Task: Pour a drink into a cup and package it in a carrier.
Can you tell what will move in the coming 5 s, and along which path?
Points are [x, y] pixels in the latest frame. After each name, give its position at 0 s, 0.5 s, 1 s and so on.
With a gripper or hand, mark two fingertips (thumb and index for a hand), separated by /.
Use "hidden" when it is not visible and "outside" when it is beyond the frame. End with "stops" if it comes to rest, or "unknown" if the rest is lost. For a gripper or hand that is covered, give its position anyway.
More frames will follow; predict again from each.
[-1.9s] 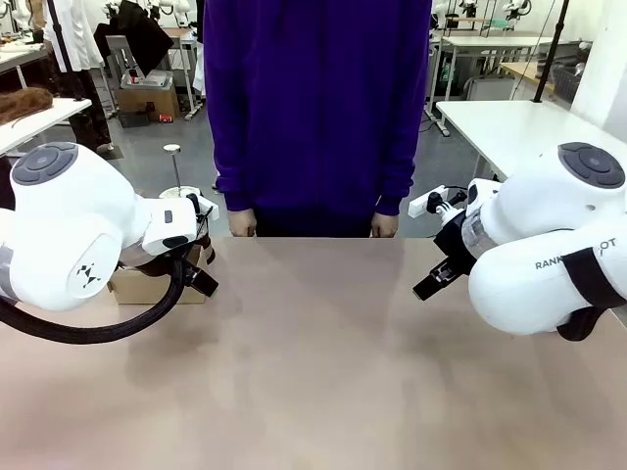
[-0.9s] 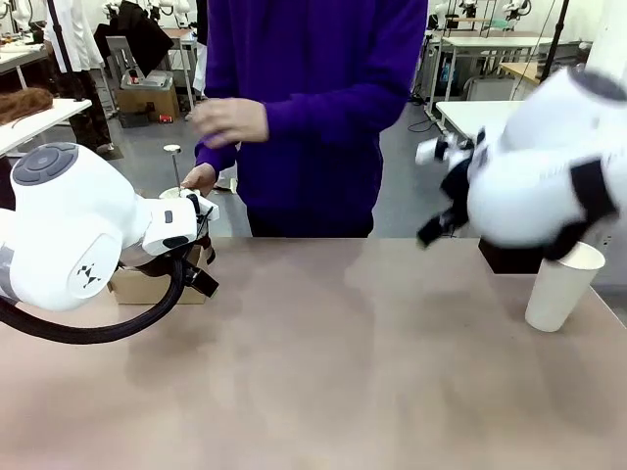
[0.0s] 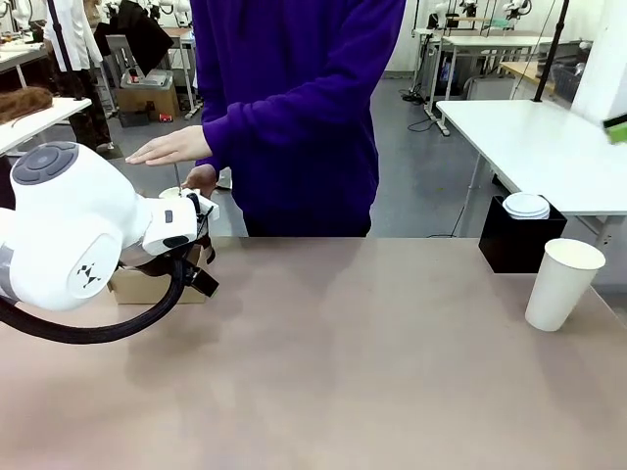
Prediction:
glass French press: [188, 226] [188, 226] [188, 226] [188, 226] [188, 226] [188, 226] [188, 226] [188, 226] [188, 226] [196, 222] [222, 191]
white paper cup: [562, 285] [562, 285] [562, 285] [562, 285] [562, 285] [562, 285] [561, 284] [555, 283] [553, 282] [552, 281] [545, 267]
hand on the left: [182, 186]/[191, 199] [182, 186]/[191, 199] [182, 187]/[191, 200] [183, 187]/[191, 200] [183, 187]/[191, 200] [183, 187]/[191, 200] [184, 189]/[191, 201] [184, 190]/[191, 201] [185, 190]/[192, 201] [193, 187]/[199, 198] [215, 158]/[221, 171]
hand on the right: [149, 163]/[126, 161] [150, 169]/[127, 168] [152, 176]/[128, 175] [153, 181]/[130, 179] [154, 184]/[131, 182] [154, 185]/[132, 183] [157, 192]/[136, 190] [161, 197]/[141, 194] [164, 198]/[143, 195] [176, 191]/[156, 188] [211, 145]/[193, 149]
robot's right gripper: [605, 130]/[608, 137] outside outside outside outside [600, 266]/[608, 293] [578, 267]/[582, 292] [560, 266]/[563, 291] [540, 269]/[544, 292] [535, 266]/[538, 286] [536, 263]/[538, 282]

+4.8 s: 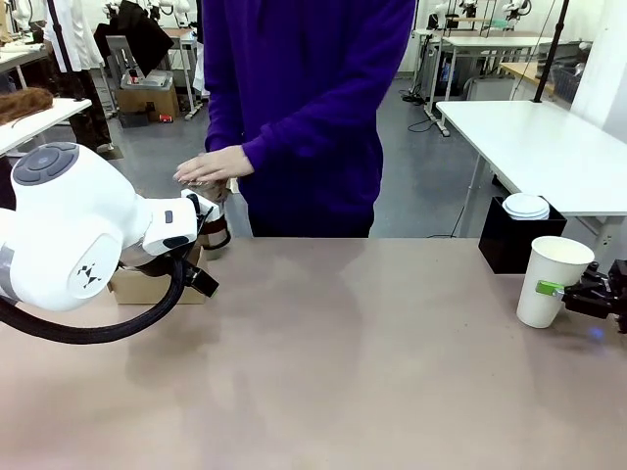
glass French press: [209, 215] [241, 154] [222, 109] [214, 125] [258, 146] [328, 155] [352, 170] [356, 171] [357, 170] stops
white paper cup: [552, 281] [535, 246] [437, 211] [393, 222] [390, 229] stops
hand on the left: [203, 183]/[209, 195] [234, 120]/[239, 134] [213, 75]/[217, 90] [199, 92]/[199, 110] [242, 108]/[240, 124] [315, 119]/[310, 134] [354, 136]/[348, 150] [369, 134]/[362, 150] [374, 131]/[366, 148] [383, 127]/[375, 147] [385, 128]/[377, 148]
hand on the right: [193, 179]/[174, 177] [237, 93]/[220, 108] [219, 39]/[204, 51] [211, 56]/[199, 69] [249, 78]/[251, 94] [327, 98]/[342, 111] [362, 128]/[387, 143] [371, 138]/[395, 154] [374, 139]/[398, 159] [381, 140]/[404, 163] [382, 141]/[405, 163]
robot's right gripper: [535, 266]/[538, 286] [523, 231]/[522, 249] [423, 196]/[415, 210] [386, 211]/[375, 222] [384, 216]/[373, 227] stops

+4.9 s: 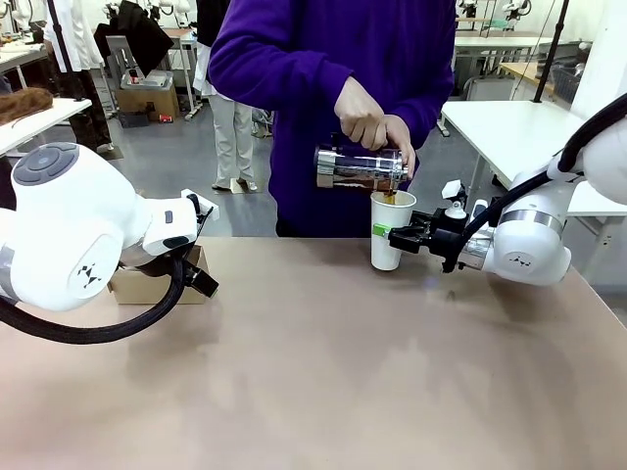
glass French press: [362, 168] [360, 171] [357, 184] [302, 190] [199, 215] [177, 224] stops
white plastic lid: hidden hidden hidden hidden hidden hidden hidden hidden hidden [453, 134] [424, 166]
hand on the left: [386, 127]/[378, 148] [379, 129]/[371, 148] [352, 137]/[342, 163] [288, 156]/[285, 173] [199, 177]/[203, 191] [176, 187]/[183, 199] [240, 233]/[234, 242] [279, 232]/[274, 242] [324, 217]/[328, 235] [369, 216]/[370, 261] [371, 215]/[371, 253]
hand on the right: [383, 141]/[406, 164] [379, 140]/[403, 162] [355, 133]/[374, 149] [297, 146]/[308, 149] [218, 176]/[206, 176] [267, 192]/[268, 202] [387, 204]/[394, 215] [425, 201]/[437, 210] [494, 177]/[506, 188] [439, 124]/[451, 135] [406, 158]/[421, 172]

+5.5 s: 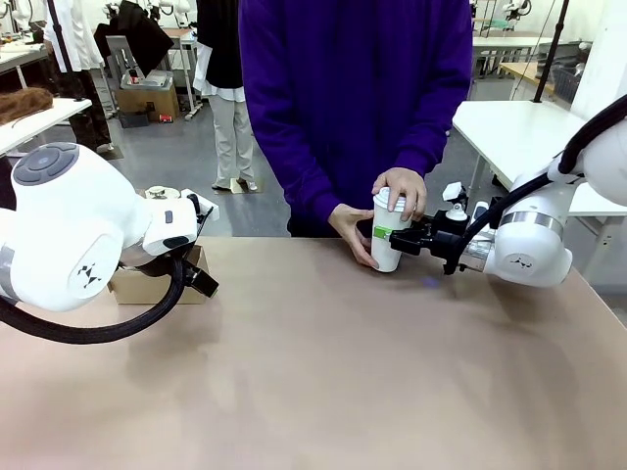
glass French press: [172, 226] [172, 226] [172, 226] [172, 226] [172, 226] [172, 226] [172, 226] [172, 226] [172, 226] [172, 226] [193, 221]
white paper cup: [391, 231] [391, 231] [391, 232] [391, 232] [391, 232] [392, 231] [392, 231] [391, 231] [391, 231] [393, 224] [398, 205]
white plastic lid: [395, 198] [395, 199] [395, 200] [396, 201] [396, 201] [396, 201] [396, 201] [396, 201] [396, 201] [397, 193] [402, 171]
hand on the left: [373, 213]/[373, 245] [374, 214]/[374, 244] [374, 214]/[374, 244] [374, 217]/[374, 245] [371, 232]/[375, 251] [368, 246]/[375, 256] [330, 243]/[335, 251] [284, 236]/[285, 244] [237, 229]/[234, 236] [193, 202]/[196, 212] [186, 182]/[191, 195]
hand on the right: [373, 192]/[391, 210] [370, 196]/[389, 213] [368, 201]/[388, 217] [366, 204]/[388, 219] [368, 200]/[393, 217] [371, 197]/[399, 215] outside outside outside outside outside
robot's right gripper: [385, 219]/[374, 230] [384, 218]/[373, 229] [385, 219]/[374, 230] [385, 220]/[374, 231] [385, 219]/[374, 230] [385, 219]/[374, 230] [385, 219]/[375, 230] [385, 219]/[374, 230] [385, 219]/[374, 230] [385, 219]/[374, 230] [391, 180]/[381, 191]

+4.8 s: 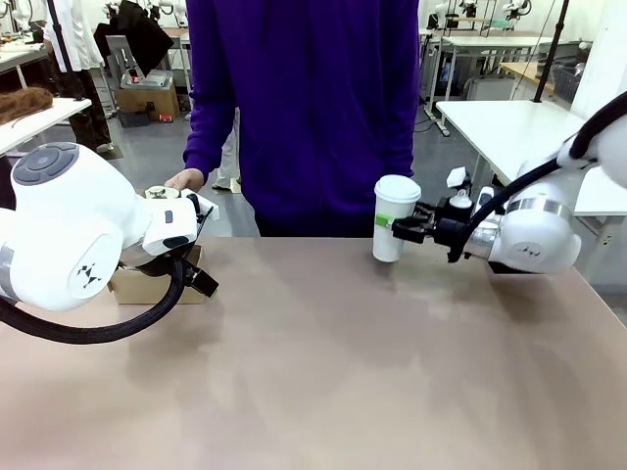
glass French press: [172, 226] [225, 214] [278, 202] hidden hidden hidden hidden hidden hidden hidden hidden
white paper cup: [394, 219] [404, 185] [413, 150] [415, 143] stops
white plastic lid: [398, 188] [409, 145] [420, 102] [422, 93] stops
hand on the left: [167, 186]/[172, 198] [216, 177]/[218, 192] [265, 167]/[264, 186] outside outside outside outside outside outside outside outside
hand on the right: outside outside [372, 201]/[374, 209] [408, 171]/[411, 179] [452, 133]/[457, 142] [497, 96]/[503, 106] [503, 89]/[507, 99] [508, 83]/[510, 93] outside outside outside
robot's left gripper: [213, 293]/[181, 271] [213, 293]/[181, 271] [213, 293]/[181, 271] [213, 293]/[181, 271] [213, 292]/[181, 271] [208, 247]/[170, 232] [173, 189]/[131, 182] [168, 199]/[124, 196] [164, 202]/[131, 201] [149, 207]/[140, 206] [147, 209]/[146, 209]
robot's right gripper: [386, 207]/[376, 218] [397, 139]/[389, 149] [402, 126]/[394, 137] stops

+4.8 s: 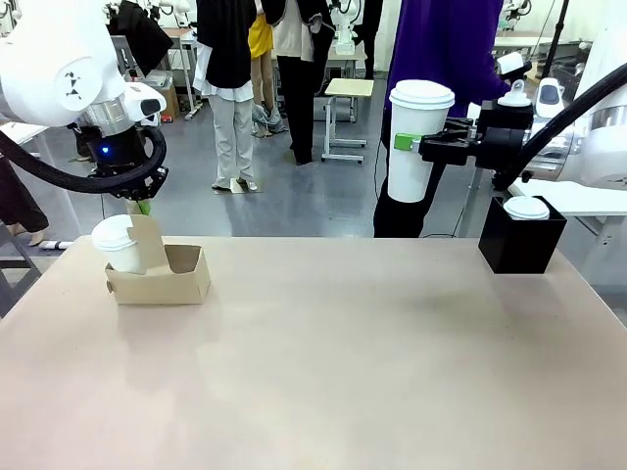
white paper cup: [415, 143] [415, 143] [415, 143] [415, 143] [415, 143] [415, 143] [415, 143] [415, 143] [415, 143] [408, 153] [396, 168]
white plastic lid: [422, 93] [422, 93] [422, 93] [422, 93] [422, 93] [422, 93] [422, 93] [422, 93] [422, 93] [413, 104] [400, 121]
brown cardboard cup carrier: [158, 266] [158, 257] [173, 251] [243, 255] [290, 293] [305, 322] [310, 330] stops
white lidded paper cup: [125, 255] [125, 245] [139, 237] [209, 239] [258, 276] [276, 305] [280, 313] stops
hand on the right: outside outside outside outside [382, 141]/[389, 148] outside outside outside outside [372, 171]/[377, 178] [365, 172]/[370, 181]
robot's left gripper: [147, 210]/[146, 210] [147, 207]/[146, 207] [150, 180]/[149, 180] [229, 170]/[227, 170] [294, 220]/[292, 221] [311, 255]/[310, 255] [318, 263]/[317, 263] [319, 264]/[318, 264] [335, 263]/[301, 261] [346, 255]/[296, 250] [331, 223]/[280, 215]
robot's right gripper: [403, 128]/[394, 139] [403, 128]/[394, 139] [403, 128]/[394, 139] [403, 127]/[394, 138] [402, 127]/[394, 138] [402, 127]/[394, 138] [402, 127]/[394, 138] [402, 127]/[394, 138] [402, 127]/[394, 138] [396, 133]/[391, 145] [368, 167]/[380, 183]

